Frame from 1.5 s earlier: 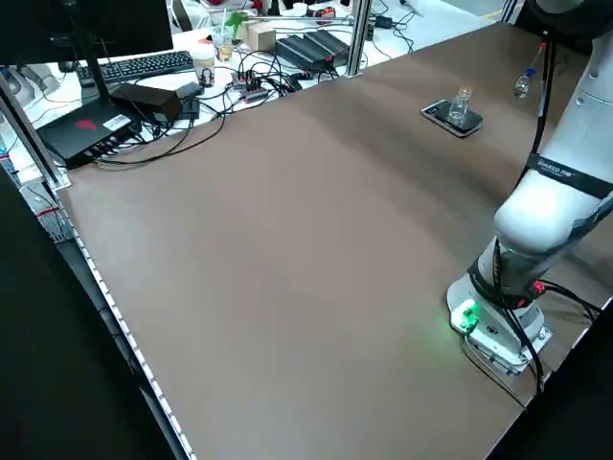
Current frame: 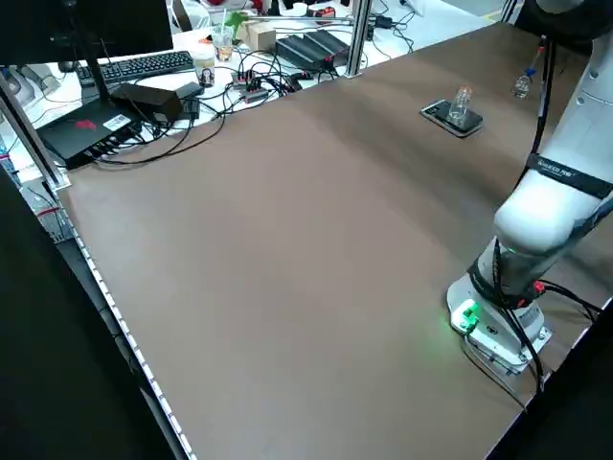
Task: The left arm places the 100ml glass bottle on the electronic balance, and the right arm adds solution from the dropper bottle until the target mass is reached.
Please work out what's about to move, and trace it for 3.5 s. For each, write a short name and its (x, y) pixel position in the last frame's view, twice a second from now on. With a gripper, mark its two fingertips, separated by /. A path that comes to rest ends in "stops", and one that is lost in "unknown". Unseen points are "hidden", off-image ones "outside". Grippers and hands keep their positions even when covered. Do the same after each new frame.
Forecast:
glass dropper with red bulb: (536, 57) (536, 57) (536, 59) (534, 63) (532, 68) (529, 74) stops
robot gripper: (540, 45)/(546, 48) (540, 45)/(546, 48) (538, 44)/(549, 49) (536, 42)/(552, 50) (534, 40)/(555, 51) (531, 39)/(559, 52) (533, 31)/(562, 45) (538, 22)/(566, 35)

